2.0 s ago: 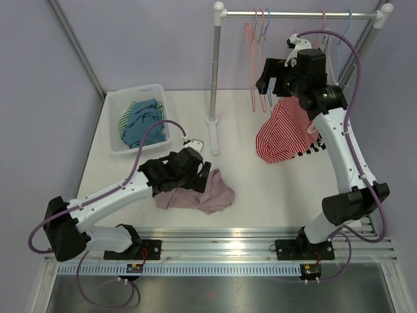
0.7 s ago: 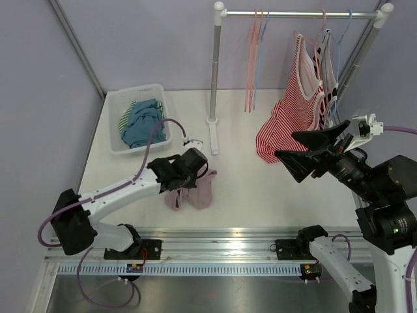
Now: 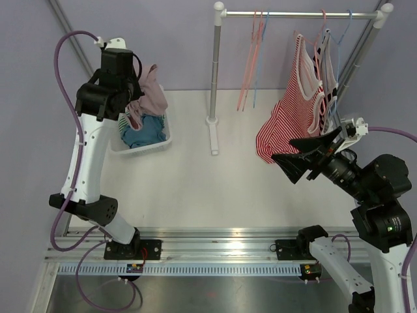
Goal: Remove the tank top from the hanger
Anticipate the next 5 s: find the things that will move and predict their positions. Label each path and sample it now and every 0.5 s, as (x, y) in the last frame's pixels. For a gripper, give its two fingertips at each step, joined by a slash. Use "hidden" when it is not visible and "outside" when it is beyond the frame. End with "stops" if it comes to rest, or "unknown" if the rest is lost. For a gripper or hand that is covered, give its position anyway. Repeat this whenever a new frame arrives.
mauve tank top: (145, 98) (137, 96) (134, 110) (133, 114) stops
red and white striped tank top: (293, 112) (293, 112) (293, 112) (293, 112) (293, 112) (292, 112) (291, 113) (289, 113) (288, 108) (284, 124) (271, 155)
pink hanger: (313, 68) (313, 68) (313, 68) (313, 68) (313, 68) (313, 68) (311, 67) (307, 68) (310, 63) (304, 97) (286, 135)
robot's left gripper: (131, 90)/(132, 90) (124, 86)/(125, 85) (116, 101)/(137, 93) (111, 90)/(140, 84) (123, 158)/(149, 155) (128, 165)/(152, 163) (130, 164)/(154, 162) (130, 164)/(154, 162) (130, 164)/(154, 162) (137, 139)/(161, 138) (201, 112)/(228, 125)
robot's right gripper: (273, 153)/(290, 140) (274, 158)/(291, 147) (274, 152)/(293, 147) (293, 121)/(319, 123) (298, 86)/(321, 88) (307, 68)/(323, 68) (309, 71)/(312, 71) (306, 72)/(306, 72) (310, 60)/(310, 60) (306, 107)/(306, 107) (290, 158)/(290, 158)

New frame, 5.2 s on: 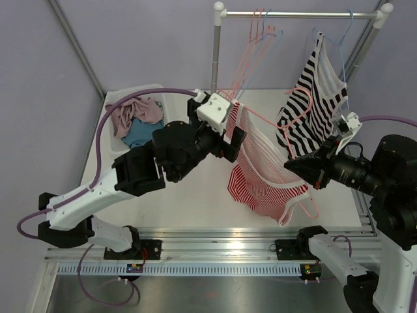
red and white striped tank top: (263, 171) (255, 171) (248, 169) (224, 164) (229, 179) (214, 186) (210, 187) stops
pink hanger: (277, 145) (273, 146) (269, 149) (249, 141) (263, 75) (301, 69) (309, 76) (296, 60) (286, 56) stops
robot's left gripper: (217, 114)/(245, 132) (214, 111)/(237, 123) (208, 110)/(208, 110) (166, 110)/(166, 110) (177, 136)/(178, 136) (174, 153)/(174, 153) (151, 152)/(173, 154) (139, 162)/(165, 165) (141, 163)/(166, 167) (148, 163)/(173, 166) (186, 172)/(208, 179)
robot's right gripper: (286, 162)/(286, 162) (283, 162)/(283, 162) (277, 165)/(277, 165) (262, 161)/(262, 161) (262, 106)/(262, 106) (305, 91)/(305, 91) (306, 102)/(306, 102) (295, 64)/(295, 64) (285, 69)/(285, 69) (280, 67)/(306, 69) (291, 115)/(317, 113)

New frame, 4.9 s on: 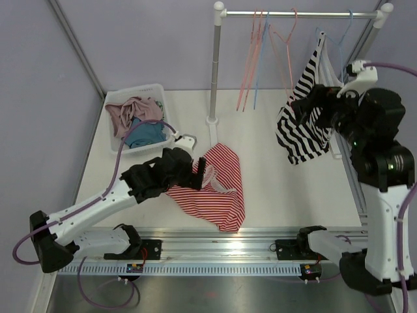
red and white striped tank top: (208, 188) (208, 188) (198, 176) (173, 150) (147, 120) (137, 107) (140, 119) stops
robot's left gripper: (179, 170)/(202, 177) (198, 183)/(219, 191) (212, 195)/(212, 195) (189, 171)/(189, 171) (141, 108)/(142, 108) (118, 81)/(119, 81) (139, 118)/(140, 118) (129, 115)/(146, 110) (108, 95)/(132, 87) (115, 150)/(142, 147) (127, 167)/(152, 166)
robot's right gripper: (293, 103)/(321, 102) (269, 145)/(286, 138) (271, 152)/(286, 140) (272, 154)/(288, 141) (273, 157)/(289, 143) (270, 159)/(283, 144) (272, 152)/(288, 142) (282, 141)/(302, 137) (303, 115)/(332, 118) (316, 86)/(347, 88) (329, 71)/(351, 72)

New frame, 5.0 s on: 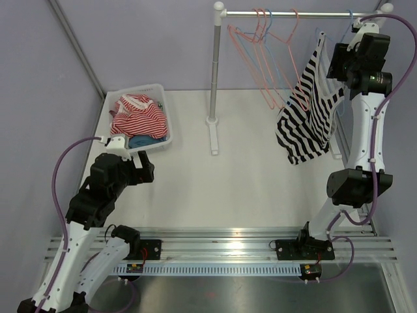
black and white striped tank top: (311, 108) (309, 108) (311, 101) (303, 137) (299, 153) (282, 163) (254, 172) (250, 175) (244, 175) (230, 175) (236, 188)
blue hanger: (335, 64) (332, 65) (341, 55) (325, 117) (317, 140) (279, 155) (259, 150) (257, 152) (257, 153) (253, 152) (265, 105)
robot's left gripper: (128, 167)/(153, 165) (134, 164)/(158, 164) (135, 165)/(159, 165) (136, 165)/(159, 165) (141, 164)/(164, 165) (159, 154)/(183, 160) (188, 138)/(213, 149) (199, 130)/(216, 138) (200, 128)/(200, 128) (167, 122)/(167, 122) (197, 148)/(197, 148)
robot's right gripper: (331, 70)/(347, 71) (333, 70)/(333, 70) (340, 61)/(340, 61) (325, 124)/(325, 124) (317, 147)/(317, 147) (281, 164)/(281, 164) (268, 159)/(268, 159) (267, 162)/(267, 162) (268, 164)/(268, 164) (265, 167)/(265, 167) (268, 131)/(268, 131)

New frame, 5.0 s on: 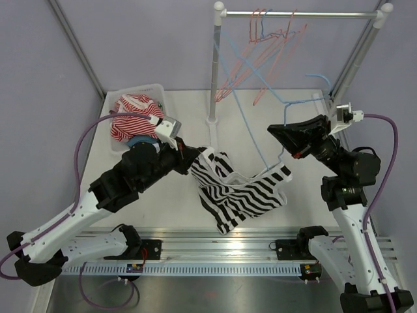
black and white striped tank top: (237, 189) (220, 192) (216, 194) (216, 194) (216, 194) (216, 194) (216, 194) (216, 194) (217, 194) (218, 193) (197, 170)
blue hanger: (267, 100) (316, 80) (317, 96) (308, 63) (291, 59) (279, 60) stops
robot's left gripper: (199, 150)/(199, 150) (189, 158)/(189, 158) (167, 152)/(191, 155) (149, 157)/(176, 161) (144, 164)/(170, 169) (148, 163)/(174, 169) (166, 164)/(191, 171) (191, 170)/(213, 181) (204, 185)/(223, 197) (218, 196)/(219, 196) (196, 169)/(196, 169)
robot's right gripper: (270, 126)/(270, 126) (307, 106)/(307, 106) (315, 102)/(315, 102) (307, 67)/(307, 67) (290, 68)/(290, 68) (280, 71)/(280, 71) (277, 79)/(299, 80) (285, 107)/(311, 106) (269, 148)/(285, 136) (272, 161)/(286, 143) (273, 164)/(287, 144)

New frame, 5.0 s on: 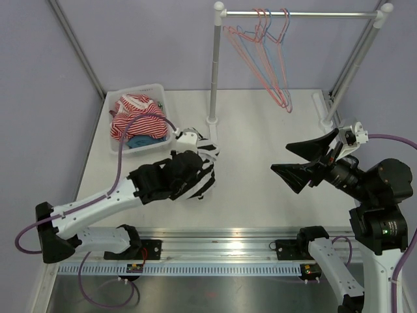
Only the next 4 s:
black and white striped tank top: (195, 168) (149, 113) (136, 96) (137, 110) (134, 111) stops
robot's left gripper: (194, 165)/(194, 165) (148, 102)/(148, 102) (129, 79)/(129, 79) (134, 115)/(134, 115) (126, 113)/(140, 107) (95, 87)/(120, 76) (107, 142)/(134, 138) (109, 172)/(136, 169) (107, 173)/(135, 170)
robot's right gripper: (273, 164)/(287, 145) (274, 172)/(287, 151) (268, 177)/(278, 159) (268, 179)/(277, 162) (268, 179)/(278, 164) (278, 153)/(297, 148) (298, 143)/(325, 146) (304, 152)/(332, 153) (301, 161)/(329, 161)

